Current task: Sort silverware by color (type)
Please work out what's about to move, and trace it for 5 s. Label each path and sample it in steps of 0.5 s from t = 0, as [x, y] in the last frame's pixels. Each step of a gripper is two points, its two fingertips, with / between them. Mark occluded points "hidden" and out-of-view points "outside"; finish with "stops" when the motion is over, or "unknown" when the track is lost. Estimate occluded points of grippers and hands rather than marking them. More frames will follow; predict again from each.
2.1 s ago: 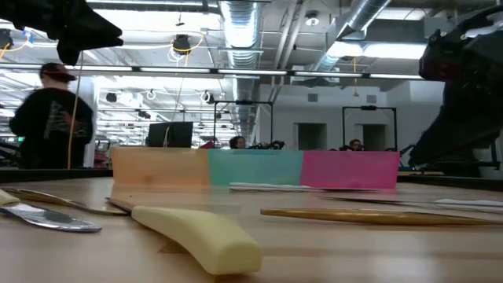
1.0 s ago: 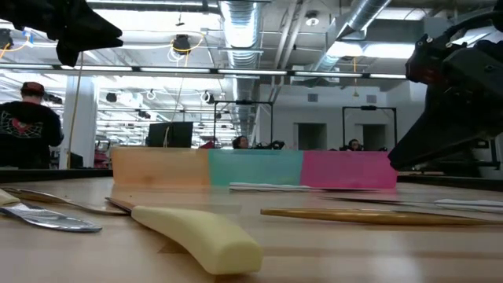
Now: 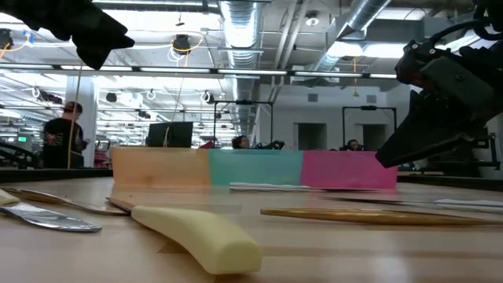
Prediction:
robot's left gripper: [133, 44]/[128, 36] [133, 40]/[125, 29] [140, 50]/[126, 34] [135, 71]/[118, 58] [129, 90]/[109, 80] [123, 90]/[99, 83] [132, 84]/[113, 75] [137, 84]/[121, 77] [140, 84]/[125, 78] [142, 83]/[128, 79] [162, 70]/[153, 68]
robot's right gripper: [376, 159]/[382, 164] [376, 160]/[381, 165] [376, 160]/[381, 165] [376, 161]/[381, 164] [386, 171]/[385, 171] [385, 175]/[383, 174] [428, 152]/[414, 155] [482, 147]/[468, 156] [500, 161]/[481, 165] [492, 221]/[468, 207] [501, 225]/[493, 218]

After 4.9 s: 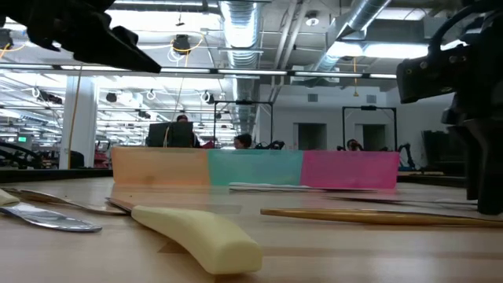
white-handled knife: [432, 204] [431, 205] [417, 155] [379, 137] [348, 125] [347, 138] [344, 149] [343, 150] hidden hidden hidden
robot's left gripper: [160, 69]/[150, 67] [164, 74]/[157, 70] [167, 68]/[161, 63] [167, 69]/[163, 62] [167, 70]/[165, 63] stops
robot's right gripper: [501, 227]/[488, 216] [496, 222]/[495, 221] [430, 159]/[429, 159] [353, 121]/[353, 121] [339, 125]/[340, 125] [343, 139]/[343, 139] [344, 149]/[345, 149] [338, 151]/[340, 151] [339, 167]/[341, 166] [340, 180]/[341, 180] [332, 175]/[337, 175]

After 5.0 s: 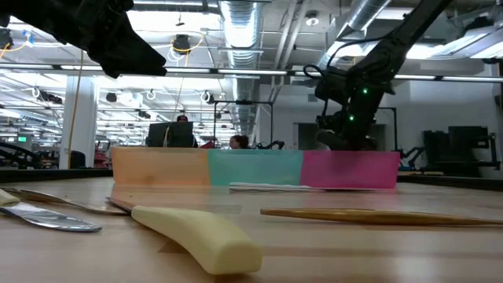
robot's left gripper: [166, 72]/[167, 64] [166, 72]/[167, 65] [164, 75]/[165, 69] [166, 72]/[167, 64] [166, 72]/[165, 62] [138, 48]/[110, 34] [159, 78]/[121, 75] [157, 114]/[87, 112] [192, 142]/[135, 144] [166, 177]/[101, 173] [199, 176]/[147, 175]
robot's right gripper: [332, 175]/[337, 175] [321, 151]/[327, 150] [294, 117]/[299, 119] [263, 85]/[269, 91] [277, 64]/[283, 78] outside outside outside outside outside outside

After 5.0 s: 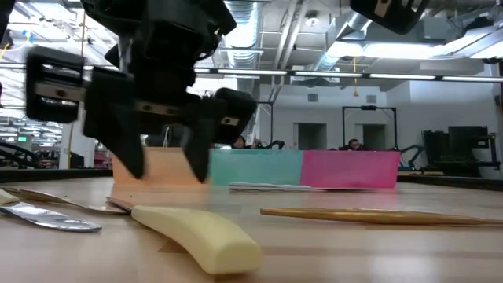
cream-handled knife: [193, 232] [193, 232] [193, 232] [215, 221] [229, 199] [232, 194] stops
gold knife: [389, 217] [389, 217] [389, 217] [389, 217] [419, 228] [378, 218] [387, 215] [395, 215] stops
robot's left gripper: [199, 176]/[147, 175] [187, 182]/[125, 183] [210, 164]/[154, 175] [213, 203]/[160, 224] [256, 184]/[245, 199] [228, 88]/[222, 84] outside outside outside outside outside
robot's right gripper: outside outside outside outside outside/[330, 25] [294, 106]/[295, 110] [257, 134]/[260, 135] [244, 118]/[248, 121] [243, 115]/[251, 121] [237, 105]/[245, 112] [234, 102]/[242, 110]

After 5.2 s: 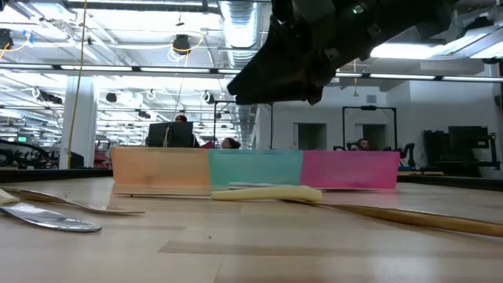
cream-handled knife: [232, 194] [232, 194] [237, 195] [242, 194] [236, 184] [211, 152] [191, 123] [192, 120] [215, 113] [231, 119] [246, 135]
robot's left gripper: outside outside outside outside outside [113, 27]/[106, 15] [121, 52]/[119, 42] [121, 54]/[120, 45] [121, 60]/[121, 53] outside outside
robot's right gripper: [230, 93]/[239, 103] [238, 141]/[246, 143] [234, 204]/[243, 199] [244, 208]/[248, 206] [225, 188]/[229, 188] [205, 154]/[210, 156] [180, 109]/[184, 112] [187, 118]/[191, 120] [209, 113]/[213, 114] [232, 122]/[236, 122] [246, 135]/[251, 135]

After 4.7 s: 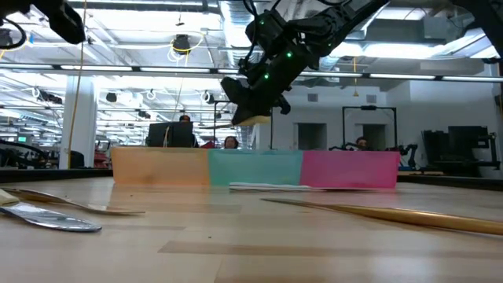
cream-handled knife: [237, 123] [252, 143] [260, 149] hidden hidden hidden hidden hidden hidden hidden hidden
robot's left gripper: outside outside outside [84, 4]/outside [83, 4]/outside outside [78, 3]/outside [77, 2]/outside [77, 4]/outside [77, 5]/outside [86, 12]/outside
robot's right gripper: [234, 123]/[238, 124] [250, 141]/[255, 142] [259, 148]/[264, 148] [263, 149]/[268, 149] [261, 160]/[266, 160] [258, 167]/[263, 167] [252, 167]/[263, 167] [233, 136]/[243, 137] [210, 91]/[219, 91] [172, 68]/[184, 72] [200, 108]/[207, 105]

